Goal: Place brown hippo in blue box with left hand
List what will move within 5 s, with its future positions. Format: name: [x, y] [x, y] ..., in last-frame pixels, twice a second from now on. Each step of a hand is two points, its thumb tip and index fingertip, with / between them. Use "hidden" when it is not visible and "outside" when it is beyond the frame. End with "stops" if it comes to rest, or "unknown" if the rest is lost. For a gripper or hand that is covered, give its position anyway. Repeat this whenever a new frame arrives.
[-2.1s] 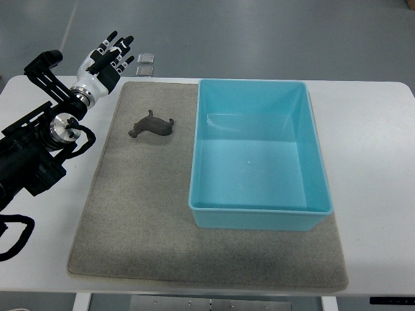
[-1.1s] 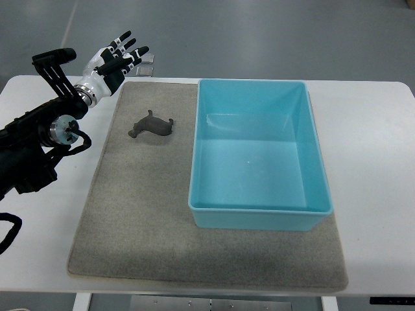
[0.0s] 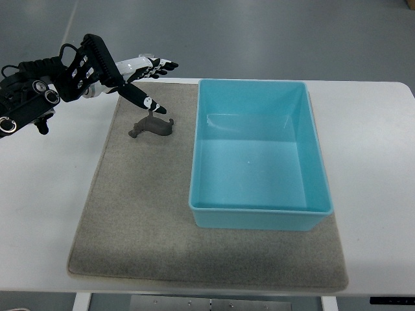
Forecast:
brown toy hippo: [153, 126] [153, 126] [153, 126] [153, 126] [153, 126] [153, 126] [153, 126] [152, 126] [152, 127] [154, 119] [157, 106]
black and white robot hand: [165, 111]/[178, 65] [143, 128]/[170, 90] [142, 136]/[171, 99] [142, 143]/[173, 107] [144, 143]/[173, 110] [145, 144]/[174, 112] [147, 143]/[172, 117] [149, 140]/[171, 125] [150, 138]/[169, 123] [153, 128]/[169, 114] [157, 116]/[171, 101]

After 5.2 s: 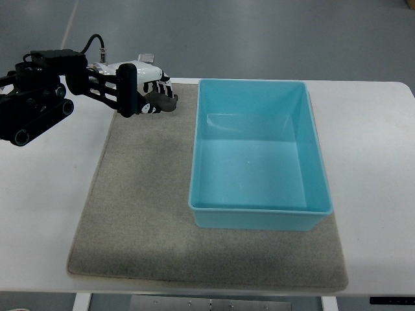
brown toy hippo: [159, 100] [182, 75] [216, 85] [245, 112] [250, 128] [258, 149] [253, 157] stops
black and white robot hand: [159, 111]/[172, 97] [183, 87]/[197, 70] [216, 97]/[231, 81] [243, 124]/[261, 108] [248, 140]/[265, 123] [245, 146]/[273, 118] [243, 142]/[274, 107] [228, 114]/[245, 73] [210, 81]/[209, 36] [193, 49]/[174, 0] [169, 33]/[144, 6]

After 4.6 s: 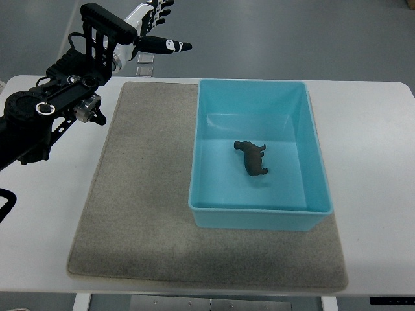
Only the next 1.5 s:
black and white robot hand: [191, 47]/[171, 0] [166, 31]/[141, 6] [149, 14]/[132, 3] [144, 17]/[132, 8]

